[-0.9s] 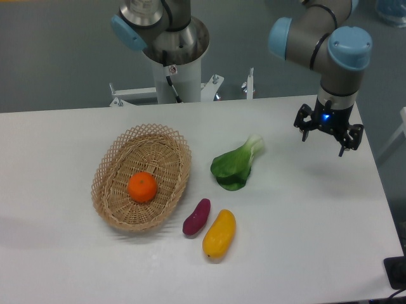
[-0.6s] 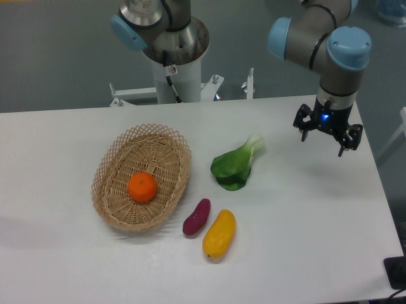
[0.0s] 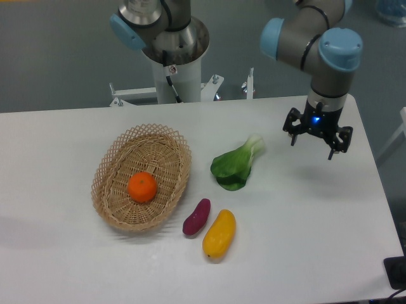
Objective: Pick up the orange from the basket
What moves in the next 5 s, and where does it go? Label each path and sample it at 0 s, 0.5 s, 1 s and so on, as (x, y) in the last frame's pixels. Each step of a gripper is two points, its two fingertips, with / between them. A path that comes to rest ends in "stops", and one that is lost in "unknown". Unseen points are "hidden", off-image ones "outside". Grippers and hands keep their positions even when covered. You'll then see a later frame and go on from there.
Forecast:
orange: (142, 187) (142, 187) (142, 187) (142, 187) (142, 187) (142, 187) (142, 187) (142, 187) (143, 188) (152, 187) (186, 186)
gripper: (331, 157)/(297, 143) (304, 161)/(270, 148) (262, 172)/(229, 159) (236, 179)/(203, 166) (211, 183)/(178, 169) (178, 186)/(146, 170) (160, 189)/(130, 172) (156, 190)/(128, 174) (155, 190)/(130, 177) (151, 187)/(140, 181) (195, 186)/(182, 182)

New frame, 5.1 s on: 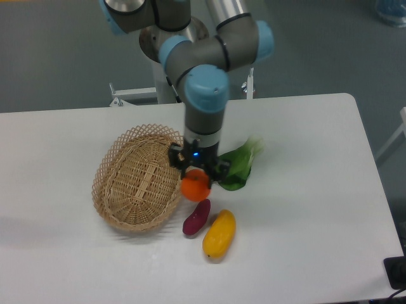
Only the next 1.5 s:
orange: (195, 186) (234, 174) (273, 162) (289, 158)
gripper: (204, 185)/(190, 181) (250, 170)/(237, 166) (282, 161)/(268, 155) (306, 156)/(292, 149)

